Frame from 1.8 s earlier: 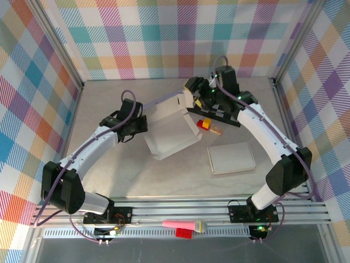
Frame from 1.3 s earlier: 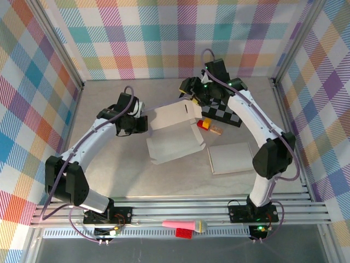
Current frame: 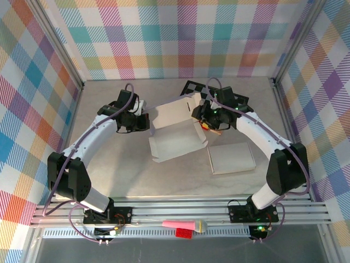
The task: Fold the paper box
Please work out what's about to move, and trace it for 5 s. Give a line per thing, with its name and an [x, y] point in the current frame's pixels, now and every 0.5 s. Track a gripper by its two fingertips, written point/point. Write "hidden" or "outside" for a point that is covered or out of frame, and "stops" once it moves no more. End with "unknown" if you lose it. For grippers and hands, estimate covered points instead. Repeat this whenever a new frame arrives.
lavender and white paper box: [177, 128] [177, 128] [177, 128] [177, 129] [177, 125] [177, 119] [177, 114] [176, 115] [175, 116] stops
robot's left gripper: [148, 126]/[148, 126] [148, 127]/[148, 127] [148, 127]/[148, 127] [148, 127]/[148, 127] [147, 126]/[147, 126] [150, 120]/[150, 120] [153, 121]/[153, 121] [153, 121]/[153, 121] [153, 121]/[153, 121] stops
robot's right gripper: [193, 116]/[201, 122] [193, 115]/[201, 120] [193, 115]/[198, 118] [188, 115]/[193, 119] [185, 108]/[191, 112] [215, 78]/[219, 82] [203, 84]/[204, 87] [196, 90]/[197, 92] [191, 92]/[193, 94] [188, 97]/[193, 97] [185, 103]/[192, 100]

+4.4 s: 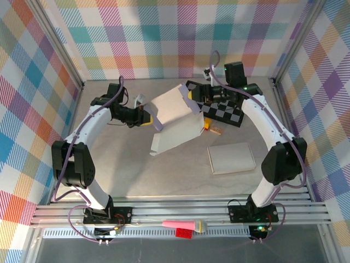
lavender and white paper box: [175, 117] [175, 118] [176, 120] [177, 121] [177, 122] [177, 122] [178, 123] [179, 123] [180, 124] [183, 123] [185, 123]
robot's left gripper: [152, 121]/[152, 121] [151, 123]/[151, 123] [152, 125]/[152, 125] [154, 126]/[154, 126] [155, 126]/[155, 126] [155, 127]/[155, 127] [156, 127]/[156, 127] [157, 125]/[157, 125] stops
robot's right gripper: [188, 97]/[193, 97] [185, 103]/[192, 101] [185, 104]/[191, 101] [192, 101]/[192, 101] [193, 103]/[193, 102] [193, 105]/[195, 104] [194, 105]/[198, 104] [198, 103]/[199, 103] [196, 103]/[196, 103] [196, 100]/[202, 98] [200, 102]/[201, 102]

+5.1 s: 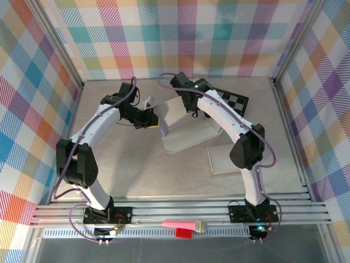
lavender and white paper box: [185, 123] [179, 141] [177, 144] [176, 144] [176, 145] [176, 146] [176, 145] [176, 146] [178, 145] [176, 145] [174, 145]
robot's left gripper: [159, 125]/[159, 125] [156, 144]/[156, 144] [155, 143]/[158, 142] [155, 142]/[157, 142] [154, 145]/[154, 145] [151, 144]/[156, 144] [154, 144]/[154, 144] [150, 143]/[160, 142] [145, 138]/[156, 136] [132, 139]/[146, 136] [125, 139]/[136, 134]
robot's right gripper: [201, 103]/[201, 103] [195, 128]/[196, 128] [196, 135]/[196, 135] [196, 135]/[196, 135] [195, 137]/[195, 137] [195, 137]/[196, 137] [195, 138]/[195, 138] [195, 138]/[195, 138] [196, 138]/[197, 138] [196, 141]/[196, 141] [196, 151]/[196, 151]

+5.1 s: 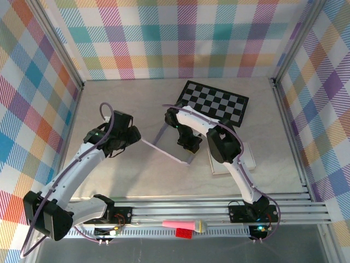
lavender and white paper box: [174, 145] [172, 144] [169, 144] [167, 144] [166, 144] [165, 144] [161, 146] [159, 146] [158, 147] [157, 146] [161, 143]
robot's left gripper: [123, 140]/[135, 135] [123, 158]/[133, 152] [134, 159]/[143, 153] [137, 156]/[145, 150] [134, 156]/[141, 150] [138, 155]/[143, 148] [139, 156]/[143, 149] [139, 156]/[142, 149] [140, 156]/[142, 149] [140, 154]/[142, 147] [147, 145]/[148, 138]
robot's right gripper: [195, 153]/[196, 153] [189, 158]/[189, 158] [178, 159]/[183, 165] [183, 130]/[188, 134] [189, 136]/[190, 136] [183, 138]/[183, 139] [178, 142]/[178, 142] [173, 145]/[173, 146] [171, 147]/[171, 147] [176, 128]/[177, 129] [174, 127]/[175, 128]

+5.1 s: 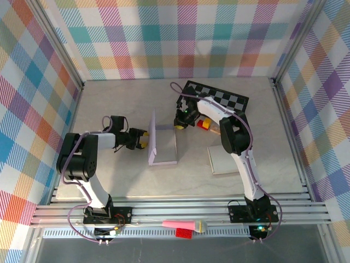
lavender and white paper box: [161, 142] [159, 137] [142, 146] [135, 151] [135, 151] [136, 150] [158, 141] [158, 139] stops
robot's left gripper: [147, 143]/[149, 136] [149, 134]/[150, 127] [153, 121]/[154, 115] [135, 114]/[140, 106] [113, 116]/[118, 107] [99, 145]/[105, 135] [105, 148]/[112, 139] [120, 141]/[130, 135] [122, 138]/[133, 135] [125, 137]/[136, 135] [128, 135]/[137, 133]
robot's right gripper: [175, 128]/[176, 128] [177, 127]/[178, 127] [167, 148]/[168, 149] [164, 133]/[171, 134] [156, 144]/[164, 141] [157, 144]/[162, 142] [180, 145]/[184, 145] [178, 137]/[187, 137] [183, 123]/[193, 121] [176, 119]/[185, 117] [175, 121]/[183, 119]

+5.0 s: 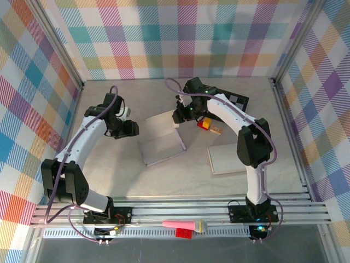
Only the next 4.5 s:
lavender and white paper box: [159, 138] [159, 138] [159, 136] [159, 133] [158, 130] [157, 127] [156, 129] [157, 135] [159, 139] [159, 141]
robot's left gripper: [127, 135]/[136, 134] [129, 133]/[136, 132] [131, 133]/[136, 132] [135, 130]/[135, 130] [135, 127]/[135, 127] [136, 120]/[136, 120] [136, 122]/[136, 122] [136, 129]/[136, 129] [138, 135]/[138, 135] [138, 137]/[138, 137]
robot's right gripper: [175, 121]/[183, 119] [174, 117]/[180, 115] [174, 118]/[179, 117] [177, 118]/[177, 117] [176, 116]/[177, 116] [176, 116]/[177, 116] [175, 119]/[175, 119] [176, 126]/[176, 126] [179, 130]/[179, 130] [176, 132]/[182, 132]

